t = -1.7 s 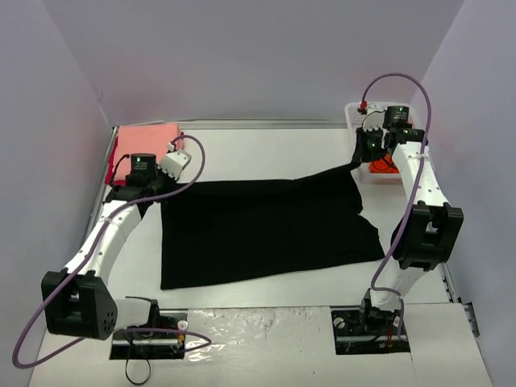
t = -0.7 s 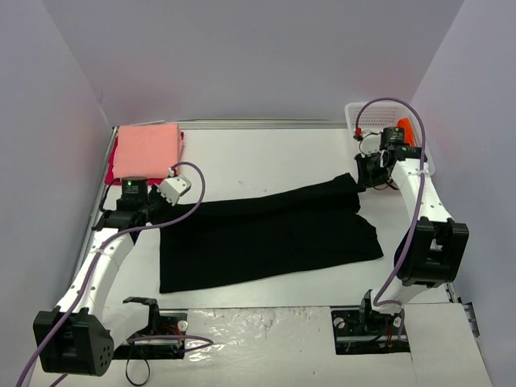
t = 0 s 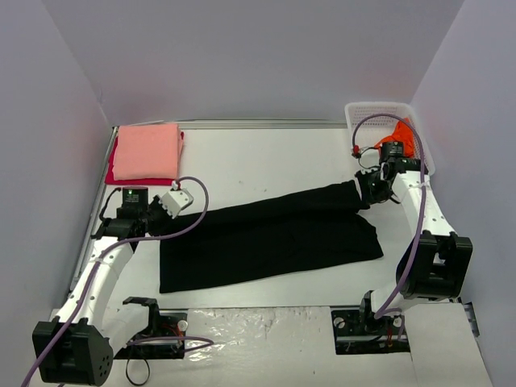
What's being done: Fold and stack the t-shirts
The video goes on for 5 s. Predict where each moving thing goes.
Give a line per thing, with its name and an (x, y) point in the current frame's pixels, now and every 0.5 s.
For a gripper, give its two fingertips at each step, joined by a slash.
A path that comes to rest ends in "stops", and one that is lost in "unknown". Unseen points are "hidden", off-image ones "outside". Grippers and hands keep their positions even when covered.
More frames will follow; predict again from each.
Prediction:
left gripper: (162, 227)/(160, 228) (162, 233)/(158, 240) (163, 240)/(156, 252) (163, 230)/(154, 239) (167, 222)/(157, 227) stops
right gripper: (361, 202)/(364, 204) (359, 206)/(365, 212) (358, 210)/(366, 221) (354, 201)/(365, 215) (345, 195)/(356, 209) (334, 193)/(345, 207) (332, 198)/(342, 210) (333, 204)/(343, 216) (327, 221)/(338, 231) (329, 244)/(340, 254) (327, 237)/(338, 247)

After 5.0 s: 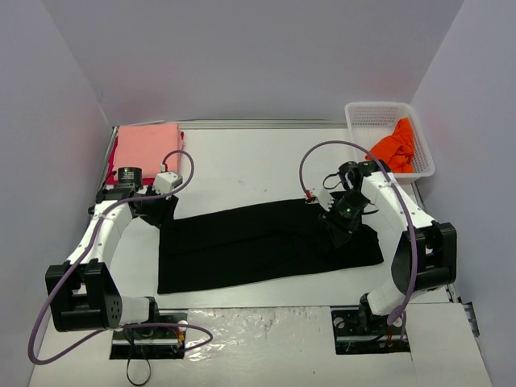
right gripper: (327, 237)/(338, 247) (326, 237)/(336, 247) (325, 238)/(334, 247) (324, 238)/(333, 248) (322, 240)/(330, 250) (322, 243)/(329, 250) (322, 247)/(327, 252) (316, 249)/(320, 252) (318, 240)/(322, 243) (321, 243)/(325, 247) (317, 243)/(321, 246)

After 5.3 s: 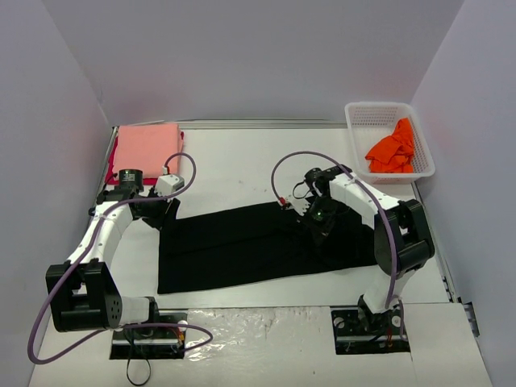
left gripper: (171, 225)/(161, 231) (171, 225)/(161, 231) (171, 225)/(161, 231) (174, 226)/(164, 232) (188, 233)/(177, 240) (185, 238)/(174, 244) (177, 240)/(167, 246) (169, 242)/(165, 244) (165, 240)/(161, 242) (162, 248)/(158, 250) (159, 257)/(155, 260)
right gripper: (314, 243)/(318, 246) (307, 249)/(312, 253) (301, 251)/(307, 256) (300, 236)/(311, 244) (324, 215)/(336, 224) (323, 219)/(335, 228) (323, 220)/(335, 229) (326, 223)/(335, 229) (330, 226)/(335, 229) stops

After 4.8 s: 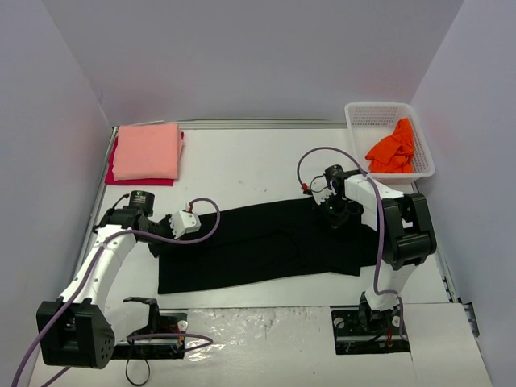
black t-shirt: (270, 243) (270, 243) (271, 244) (271, 244) (270, 245) (259, 228) (251, 214) (246, 207) stops
left gripper: (160, 254)/(156, 256) (157, 264)/(153, 267) (157, 259)/(150, 266) (157, 240)/(149, 250) (161, 219)/(151, 228) (151, 206)/(140, 212) (146, 205)/(134, 209) (147, 206)/(134, 210) (145, 212)/(132, 213) (144, 216)/(130, 215) (144, 217)/(130, 216)
right gripper: (331, 225)/(335, 228) (331, 225)/(335, 228) (331, 225)/(335, 228) (331, 225)/(335, 228) (329, 224)/(333, 228) (315, 190)/(319, 192) (296, 170)/(300, 173) (276, 171)/(281, 174) (246, 208)/(254, 213) (229, 234)/(237, 238) (237, 240)/(243, 243)

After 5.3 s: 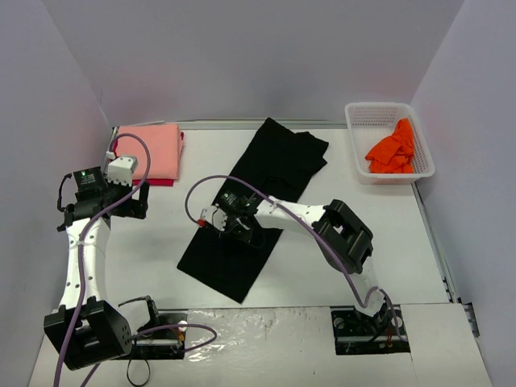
black t-shirt: (253, 207) (283, 197) (297, 194) (297, 190) stops
left gripper: (144, 217)/(131, 216) (148, 216)/(133, 215) (160, 223)/(144, 217) (166, 225)/(150, 216) (168, 225)/(152, 216) (172, 230)/(157, 219) (202, 240)/(193, 224) (266, 252)/(259, 233) (283, 271)/(275, 252) (288, 276)/(280, 258) (286, 271)/(279, 259)
right gripper: (244, 241)/(249, 244) (286, 226)/(291, 227) (303, 212)/(307, 214) (297, 197)/(302, 198) (295, 188)/(301, 191) (294, 182)/(305, 190) (306, 174)/(321, 195) (338, 191)/(346, 220) (350, 182)/(355, 212) (347, 183)/(353, 213) (341, 185)/(349, 215)

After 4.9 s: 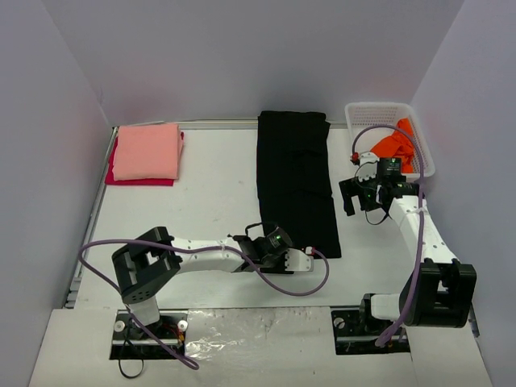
black t-shirt: (297, 186) (297, 186) (296, 188) (290, 190) (288, 189) stops
left gripper: (288, 272)/(279, 259) (281, 267)/(277, 261) (268, 266)/(266, 261) (251, 259)/(247, 256) (248, 247)/(244, 244) (249, 247)/(244, 244) (250, 250)/(245, 246) (251, 247)/(246, 244) stops
right gripper: (341, 185)/(349, 215) (341, 185)/(350, 215) (340, 187)/(349, 217) (338, 190)/(347, 218) (322, 209)/(340, 232) (309, 229)/(334, 244) (308, 229)/(334, 243) (316, 218)/(340, 237) (308, 243)/(334, 257) (297, 258)/(321, 271) (290, 262)/(312, 273)

